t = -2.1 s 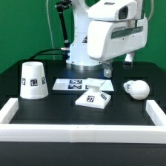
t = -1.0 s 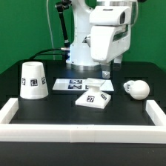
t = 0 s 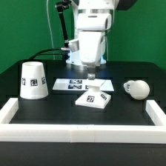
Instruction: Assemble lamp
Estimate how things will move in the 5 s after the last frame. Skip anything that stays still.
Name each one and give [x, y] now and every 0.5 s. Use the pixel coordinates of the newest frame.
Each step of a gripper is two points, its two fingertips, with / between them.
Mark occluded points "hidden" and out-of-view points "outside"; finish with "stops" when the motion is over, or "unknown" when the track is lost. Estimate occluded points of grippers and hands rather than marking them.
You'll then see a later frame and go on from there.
gripper: [92, 79]/[95, 73] [86, 82]/[92, 76] [87, 87]/[94, 80] [88, 86]/[93, 81] [90, 84]/[91, 83] [91, 79]/[91, 79] [88, 80]/[94, 74] [90, 82]/[96, 76] [88, 84]/[95, 78] [88, 84]/[94, 78] [89, 88]/[94, 81]

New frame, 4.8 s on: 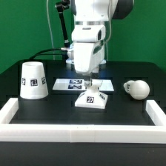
white lamp base: [92, 96] [92, 96] [92, 96] [94, 99] [99, 104] [103, 108] [104, 109] [120, 109] [127, 109] [133, 110] [136, 115]
gripper: [88, 85]/[94, 79] [89, 89]/[94, 82] [90, 88]/[94, 83] [90, 88]/[94, 83] [96, 96]/[101, 90] [103, 101]/[107, 95] [101, 101]/[108, 95] [108, 101]/[124, 97] [115, 100]/[135, 98] [121, 101]/[143, 99] [124, 105]/[146, 103]

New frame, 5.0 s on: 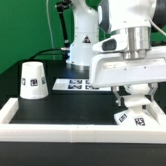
gripper: [124, 105]/[146, 103] [125, 108]/[149, 105] [123, 104]/[152, 101] [120, 82]/[147, 79] [135, 79]/[160, 77] [130, 80]/[154, 78] [130, 82]/[152, 80] [129, 83]/[150, 80] [132, 82]/[153, 78] [131, 83]/[152, 80] [129, 86]/[150, 81]

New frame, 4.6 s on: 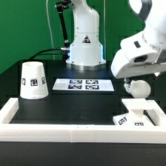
white light bulb: [138, 89] [138, 89] [138, 89] [138, 88] [137, 87] [130, 76] [122, 64] [117, 59] [113, 59] [111, 59] [119, 61]
gripper: [130, 82]/[151, 79] [130, 87]/[151, 83] [130, 91]/[150, 87] [129, 94]/[149, 90] [129, 90]/[146, 86] [120, 68]/[139, 62] [117, 69]/[137, 63] [103, 57]/[124, 51] [100, 57]/[121, 52] [96, 59]/[119, 56] [98, 60]/[122, 58]

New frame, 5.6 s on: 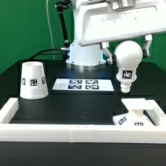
white light bulb: [128, 64] [131, 67] [135, 70] [137, 73] [138, 75] [139, 78] [138, 82] stops
gripper: [115, 63]/[141, 58] [120, 65]/[146, 61] [123, 70]/[149, 66] [124, 70]/[151, 66] [126, 72]/[152, 68] [127, 76]/[152, 73] [125, 80]/[151, 77] [123, 80]/[153, 76] [122, 78]/[152, 74] [122, 74]/[153, 69] [122, 78]/[152, 71]

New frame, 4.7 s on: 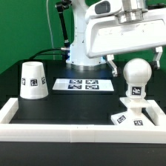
white lamp base: [135, 116] [135, 116] [135, 116] [135, 116] [135, 116] [135, 116] [139, 117] [140, 119] stops
white light bulb: [137, 82] [137, 82] [137, 82] [138, 82] [138, 83] [138, 83] [139, 82] [140, 83] [141, 83] [144, 84] [144, 84]
gripper: [121, 75]/[151, 70] [121, 79]/[151, 72] [124, 79]/[153, 74] [127, 79]/[154, 74] [126, 79]/[149, 74] [126, 79]/[149, 75] [126, 78]/[153, 75] [127, 76]/[152, 77] [131, 76]/[150, 78] [135, 75]/[152, 79] [134, 76]/[160, 78]

